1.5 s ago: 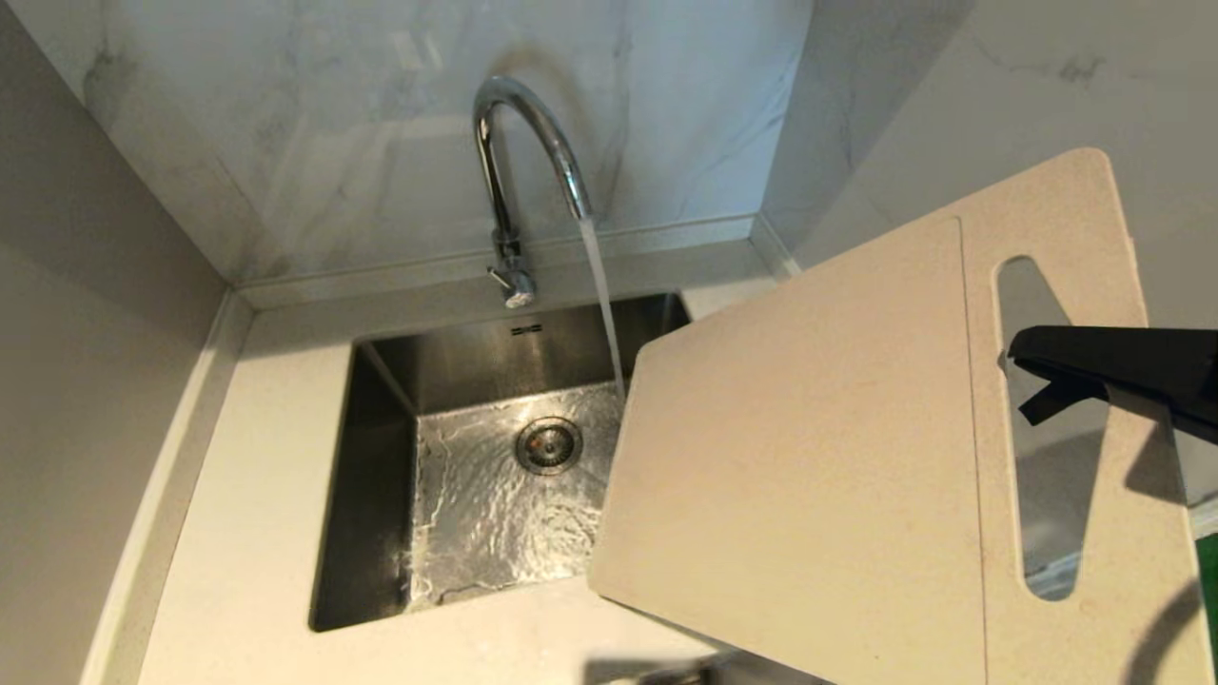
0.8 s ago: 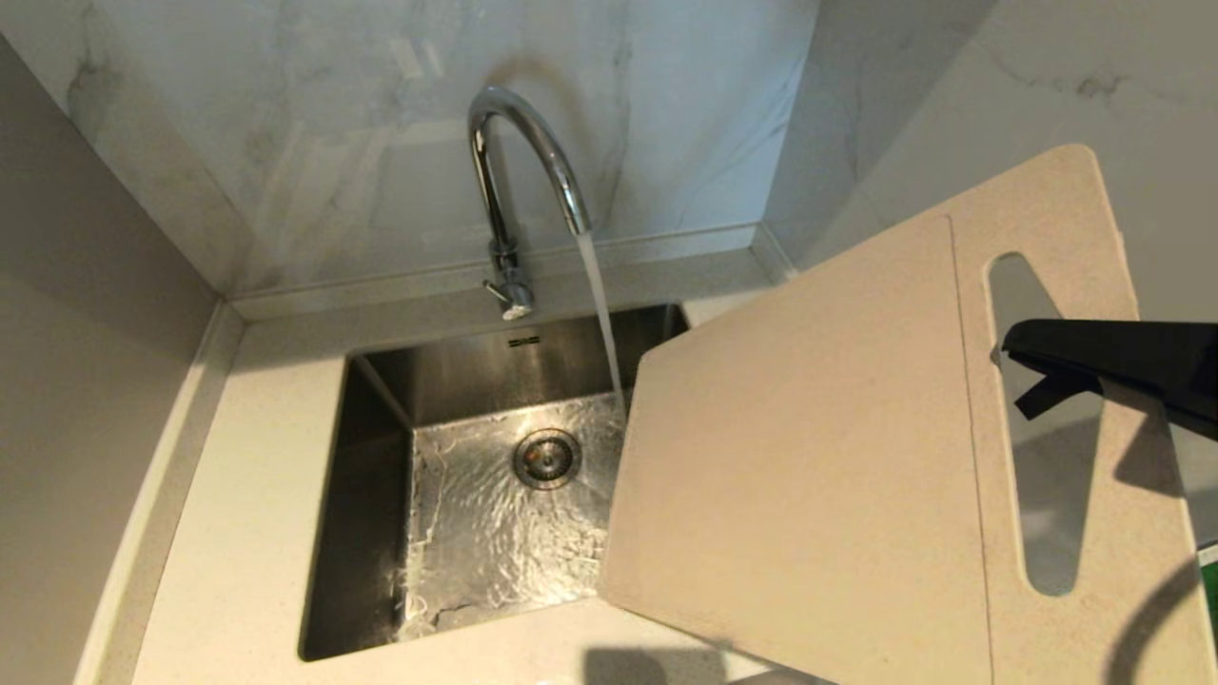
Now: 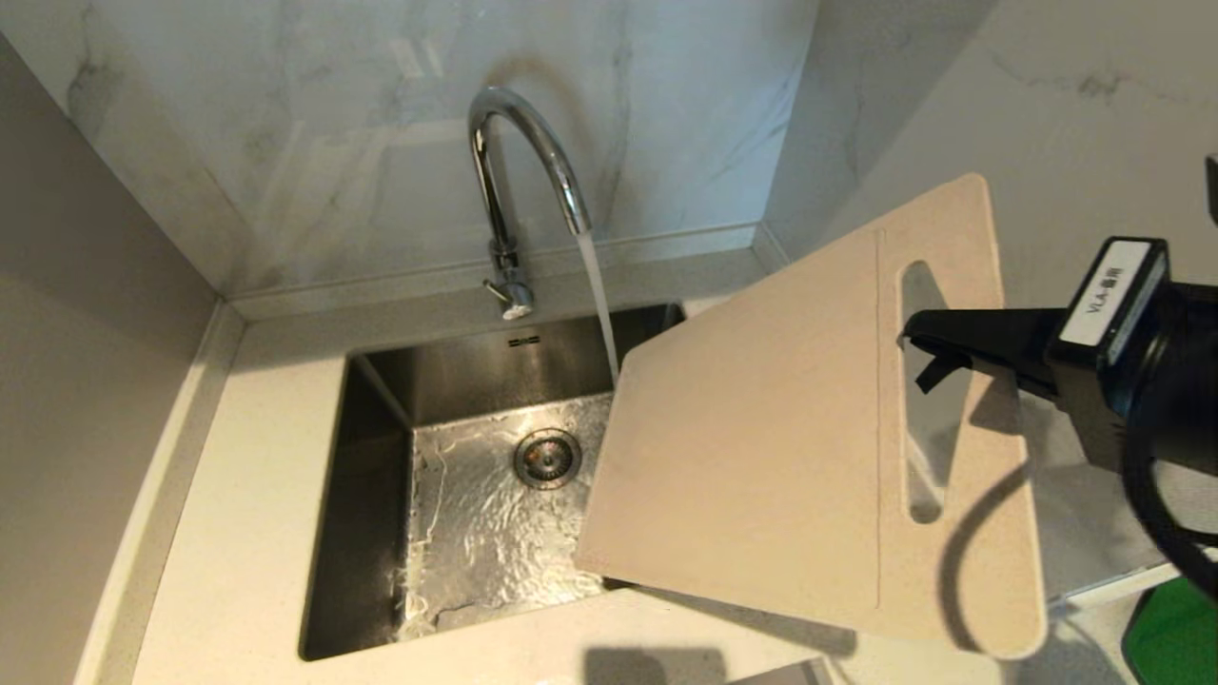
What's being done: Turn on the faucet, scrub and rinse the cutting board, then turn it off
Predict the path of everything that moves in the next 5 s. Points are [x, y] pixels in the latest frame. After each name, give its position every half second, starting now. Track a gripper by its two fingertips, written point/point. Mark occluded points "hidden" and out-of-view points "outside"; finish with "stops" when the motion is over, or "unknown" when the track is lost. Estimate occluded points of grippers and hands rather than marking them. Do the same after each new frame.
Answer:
beige cutting board: [839, 436] [788, 372] [736, 309] [704, 309] [707, 304] [768, 350] [830, 405] [848, 452] [835, 508] [819, 496] [805, 464]
green and yellow sponge: hidden hidden hidden hidden hidden hidden hidden hidden [110, 382] [261, 357] [461, 333]
robot's left gripper: outside outside outside outside outside outside outside outside [69, 428]/[71, 429] [295, 334]/[296, 334] [482, 343]/[484, 343]
robot's right gripper: [911, 328]/[917, 335] [833, 267]/[838, 274] [803, 231]/[805, 237] [780, 252]/[783, 258] [779, 237]/[782, 243] [848, 236]/[850, 244] [938, 307]/[939, 317] [964, 316]/[966, 326] [944, 361]/[945, 372] [903, 355]/[905, 365] [885, 337]/[888, 347]

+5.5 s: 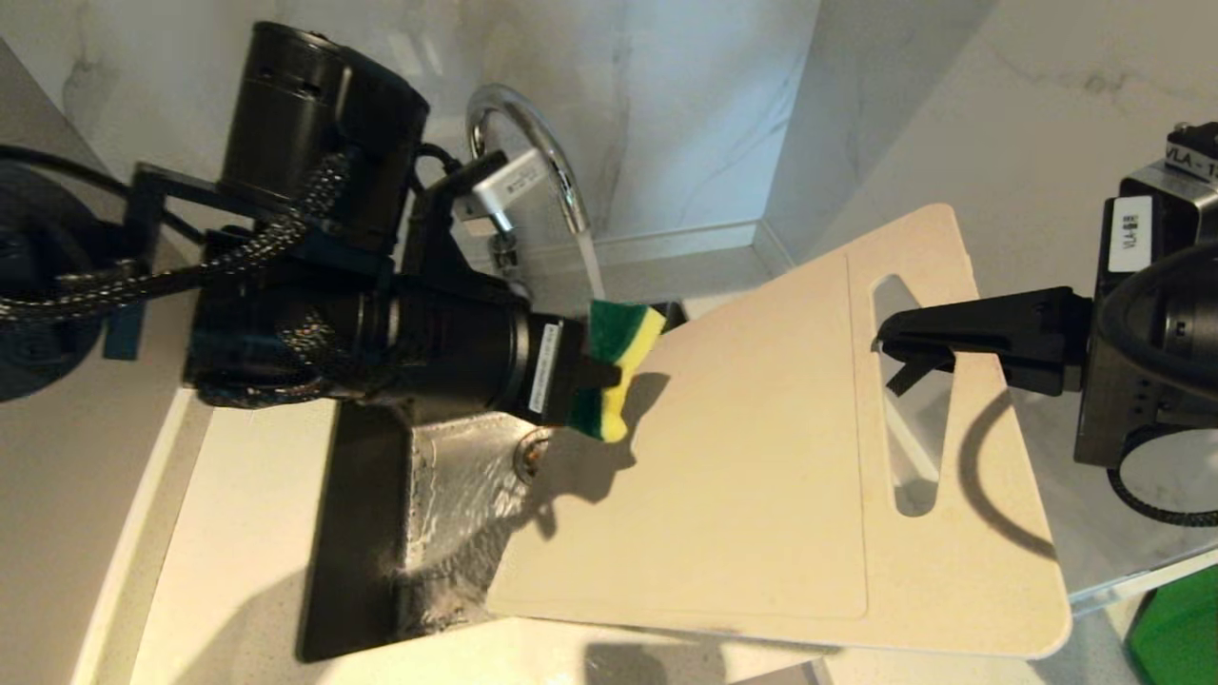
beige cutting board: [803, 459] [819, 447] [834, 443] [841, 443] [841, 466] [838, 484] [852, 487] [858, 468] [845, 488] [796, 440] [737, 356]
green and yellow sponge: [613, 371] [637, 420] [599, 489] [537, 531] [511, 458] [583, 398] [601, 442] [533, 500] [446, 529] [320, 471] [228, 451]
robot's left gripper: [619, 381]/[621, 382] [656, 423]/[657, 424] [608, 498]/[610, 499] [527, 558]/[529, 559] [514, 471]/[515, 472] [587, 395]/[589, 396] [617, 445]/[619, 446] [536, 503]/[537, 503] [455, 551]/[456, 551] [338, 462]/[340, 462] [249, 464]/[251, 464]
robot's right gripper: [885, 332]/[887, 342] [888, 318]/[891, 328] [894, 311]/[896, 323] [908, 304]/[910, 317] [911, 326]/[913, 338] [909, 333]/[911, 345] [911, 329]/[913, 342] [924, 312]/[925, 326] [914, 338]/[915, 351] [865, 357]/[869, 368] [808, 277]/[812, 286]

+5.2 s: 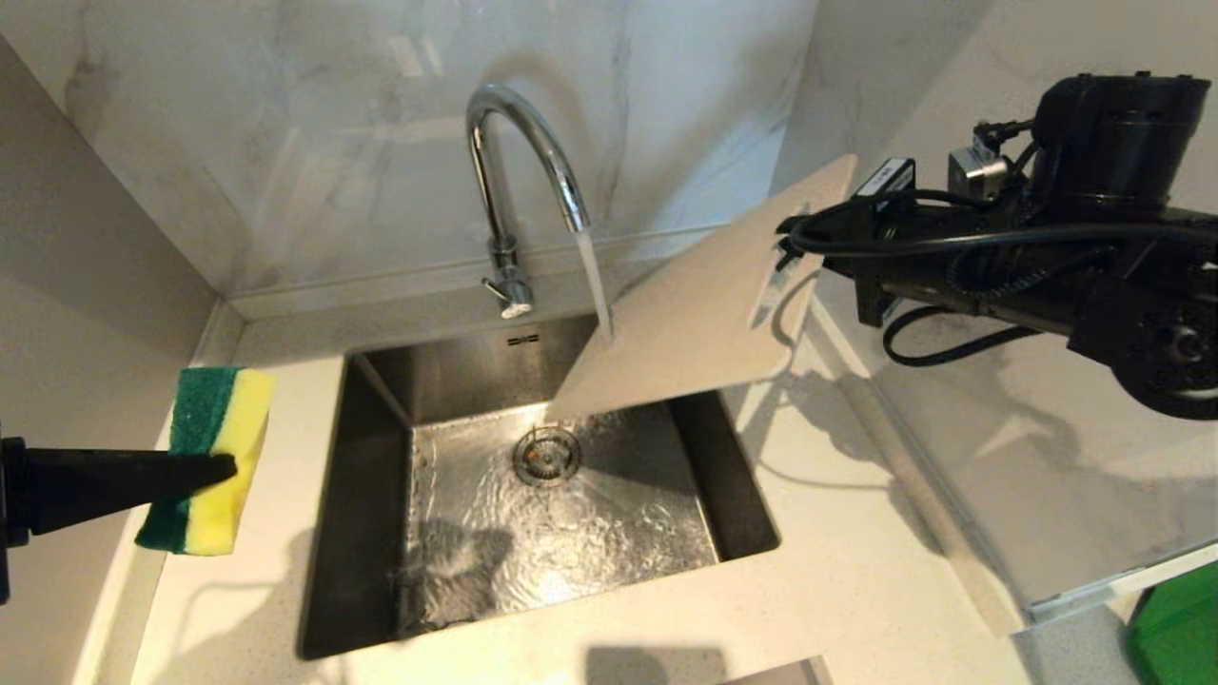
beige cutting board: [712, 314] [682, 321] [698, 320] [853, 439] [973, 532] [982, 540] [954, 516] [906, 494] [858, 472] [845, 477] [860, 485]
green and yellow sponge: [206, 460] [227, 483] [228, 478] [218, 480] [211, 481] [212, 478] [216, 472] [220, 471] [224, 470] [225, 472] [228, 487]
robot's left gripper: [235, 470]/[236, 471] [257, 494]/[259, 495] [258, 487]/[259, 488] [243, 484]/[244, 485] [243, 490]/[244, 491] [244, 482]/[245, 483] [246, 481]/[247, 482] [253, 481]/[254, 481] [255, 479]/[256, 480] [252, 481]/[253, 481] [255, 493]/[256, 494]
robot's right gripper: [783, 232]/[785, 241] [753, 233]/[755, 242] [774, 230]/[776, 239] [943, 250]/[943, 266] outside outside [1167, 351]/[1158, 368] [953, 323]/[954, 336] [936, 337]/[938, 348] [922, 375]/[927, 382] [925, 435]/[931, 439]

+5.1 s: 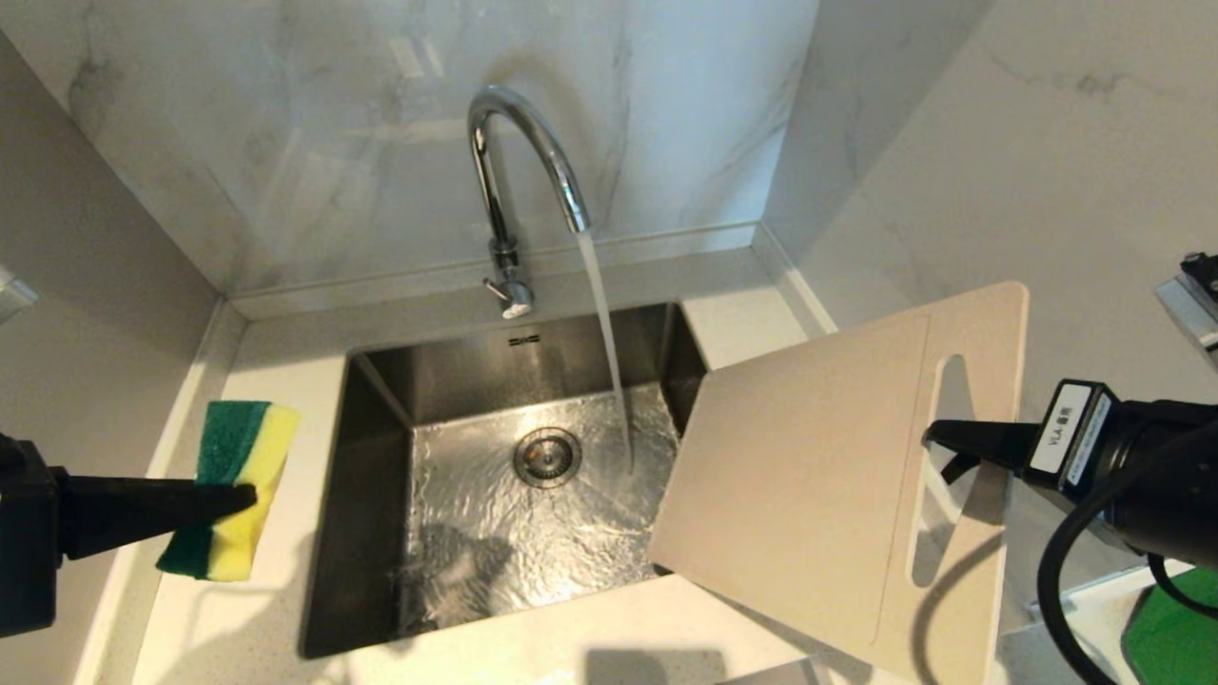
beige cutting board: [864, 487] [876, 533] [889, 578] [897, 624] [845, 672] [786, 672] [735, 650] [701, 627] [690, 614] stops
green and yellow sponge: [228, 491] [230, 496] [231, 501] [232, 507] [231, 512] [230, 518] [232, 524] [232, 525] [238, 537] stops
robot's left gripper: [256, 499]/[258, 500] [260, 515]/[262, 515] [261, 510]/[262, 511] [260, 516]/[262, 517] [258, 521]/[260, 522] [257, 528]/[259, 529] [260, 531]/[261, 532] [260, 534]/[261, 535] [262, 545]/[264, 546] stops
robot's right gripper: [935, 431]/[941, 435] [1043, 373]/[1048, 382] [1050, 513]/[1055, 520] [1071, 623]/[1078, 626] outside outside [923, 656]/[936, 655] [879, 619]/[893, 619] [864, 602]/[904, 603] [848, 599]/[923, 602] [836, 611]/[877, 621]

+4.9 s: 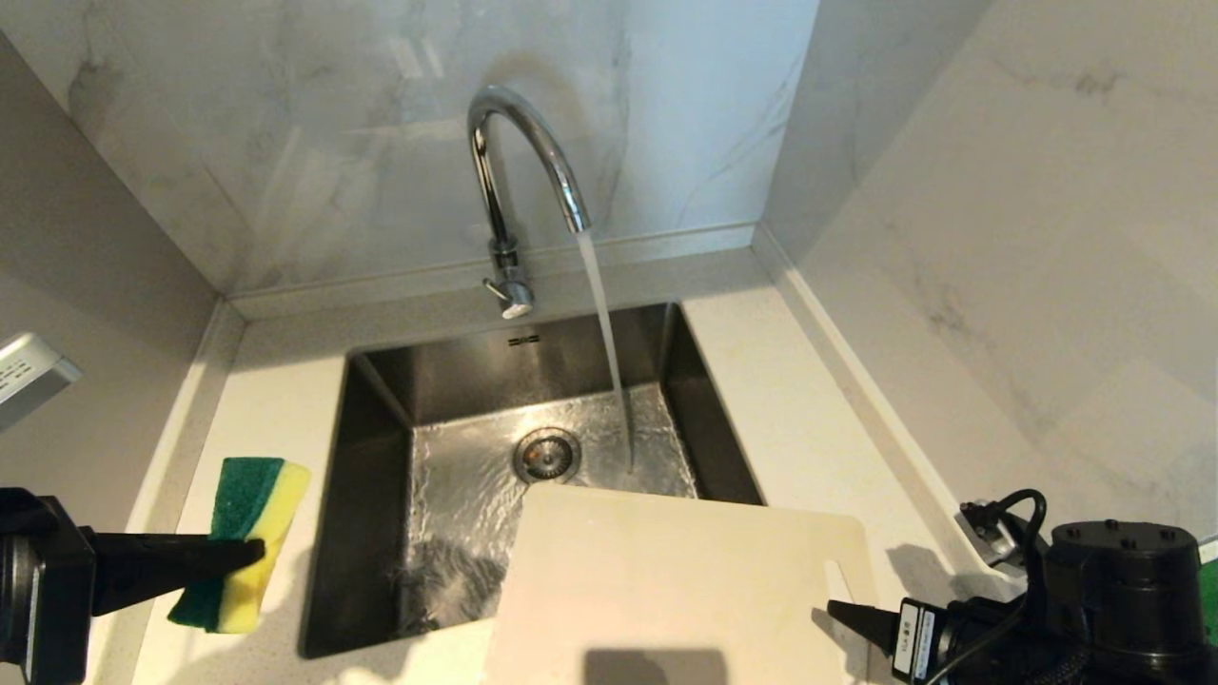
green and yellow sponge: [240, 544] [230, 552] [223, 566] [222, 546] [211, 546] [215, 545] [213, 552] [218, 554] [237, 552] [320, 523] [404, 486]
robot's left gripper: [265, 553]/[266, 554] [258, 562]/[260, 563] [247, 578]/[248, 579] [251, 554]/[252, 555] [238, 553]/[240, 554] [242, 554]/[244, 555] [241, 561]/[242, 562] [244, 564]/[245, 566] [259, 564]/[261, 565] [329, 535]/[331, 536] [438, 480]/[440, 481]
robot's right gripper: [834, 607]/[880, 617] [937, 647]/[939, 648] outside outside outside outside outside outside stops

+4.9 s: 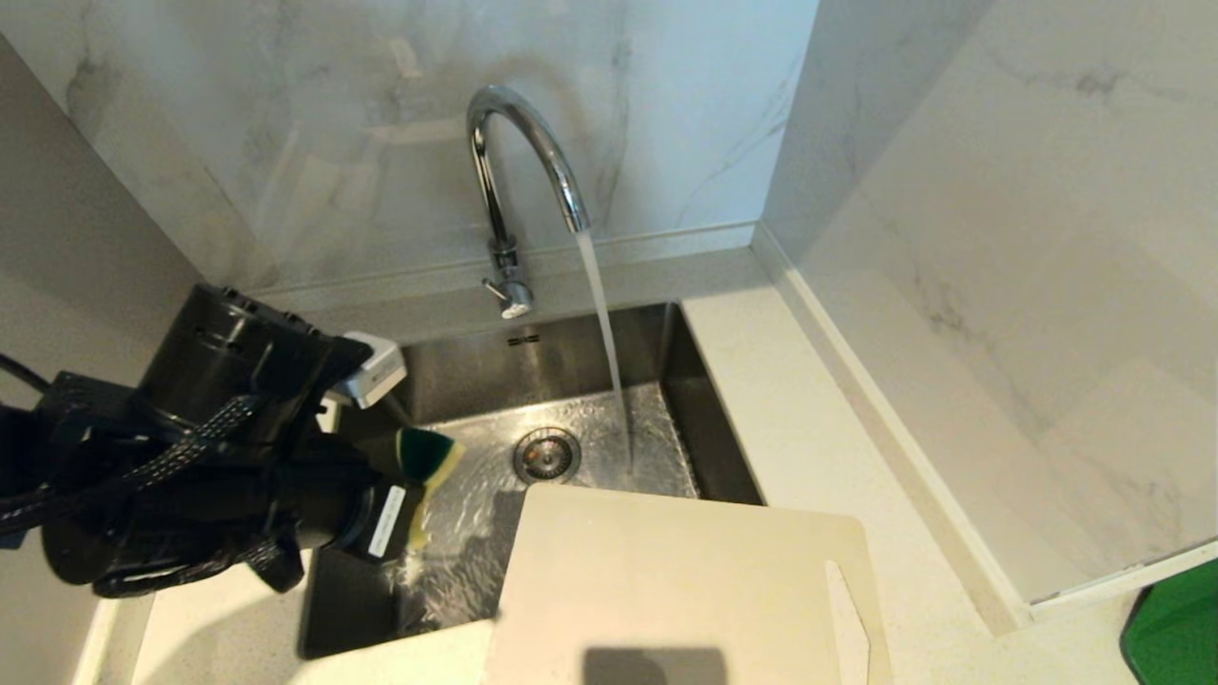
green and yellow sponge: [411, 489] [358, 464] [306, 439] [258, 432] [254, 441] stops
robot's left gripper: [420, 495]/[422, 496] [451, 441]/[453, 441] [332, 422]/[333, 422] [251, 431]/[253, 431] [244, 448]/[272, 444] [222, 453]/[290, 445] [204, 446]/[294, 445] [289, 400]/[344, 406] [424, 318]/[426, 318] [478, 284]/[479, 284] [499, 291]/[500, 291]

